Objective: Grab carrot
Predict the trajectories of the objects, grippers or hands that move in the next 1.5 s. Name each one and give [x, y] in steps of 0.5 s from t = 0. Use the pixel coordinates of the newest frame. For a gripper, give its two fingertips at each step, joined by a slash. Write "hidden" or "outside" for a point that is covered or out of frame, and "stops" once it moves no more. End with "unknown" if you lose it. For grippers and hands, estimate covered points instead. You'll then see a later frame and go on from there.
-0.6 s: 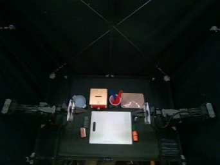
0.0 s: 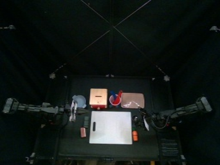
robot's right gripper: [133, 127]/[133, 126] [138, 131]/[139, 129] [134, 132]/[139, 128] [132, 134]/[137, 130]

